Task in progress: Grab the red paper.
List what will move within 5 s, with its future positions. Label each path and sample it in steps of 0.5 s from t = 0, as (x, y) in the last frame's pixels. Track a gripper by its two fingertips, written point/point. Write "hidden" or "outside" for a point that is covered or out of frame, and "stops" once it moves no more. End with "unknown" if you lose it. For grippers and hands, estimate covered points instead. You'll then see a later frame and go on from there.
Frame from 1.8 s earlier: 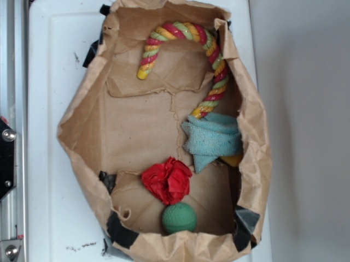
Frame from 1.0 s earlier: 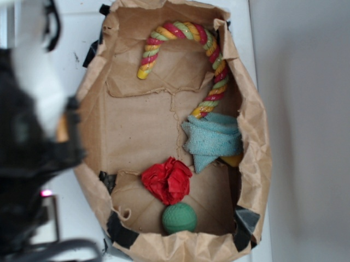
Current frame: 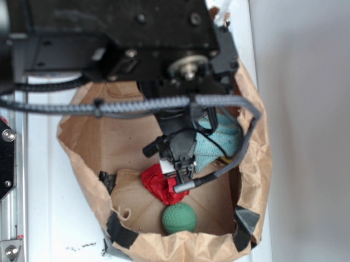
red crumpled paper: (167, 181) (167, 181) (167, 181) (167, 181) (167, 181) hidden hidden hidden (165, 193) stops
green ball: (179, 219) (179, 219) (179, 219) (179, 219) (179, 219) (183, 227) (185, 233) (185, 233) (185, 232) (191, 225) (197, 226)
black gripper: (147, 94)/(207, 87) (125, 136)/(185, 133) (120, 154)/(180, 151) (120, 159)/(180, 156) (129, 161)/(187, 157) (141, 175)/(194, 172) (152, 188)/(196, 185) (160, 189)/(188, 185) (149, 167)/(174, 160) (141, 136)/(166, 128) (158, 118)/(183, 109)

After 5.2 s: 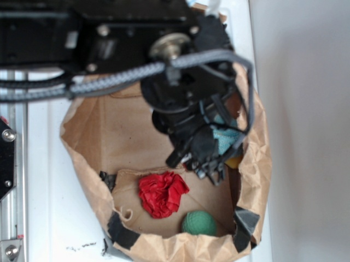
red crumpled paper: (162, 194) (162, 194) (162, 194) hidden hidden hidden hidden hidden (156, 203) (162, 195) (160, 194)
black gripper: (167, 112)/(191, 102) (157, 115)/(206, 107) (134, 128)/(194, 127) (132, 163)/(190, 163) (134, 191)/(189, 191) (142, 197)/(192, 197) (153, 200)/(192, 200) (156, 201)/(185, 201) (145, 150)/(172, 145) (149, 114)/(180, 104) (161, 96)/(200, 82)

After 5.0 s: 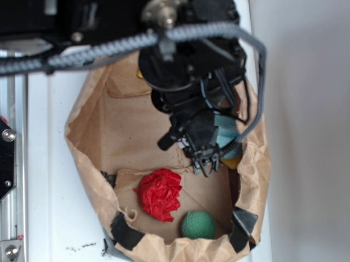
black gripper: (161, 96)/(200, 82) (132, 125)/(187, 118) (129, 164)/(186, 162) (133, 190)/(187, 192) (137, 197)/(188, 201) (143, 201)/(193, 204) (148, 205)/(194, 207) (154, 205)/(187, 207) (154, 204)/(182, 207) (151, 204)/(177, 206) (149, 182)/(176, 185)

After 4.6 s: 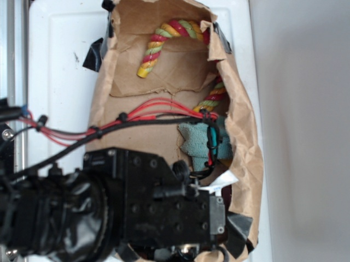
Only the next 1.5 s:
black gripper: (150, 204)/(177, 206) (148, 177)/(175, 179) (146, 150)/(174, 152) (144, 123)/(173, 125)

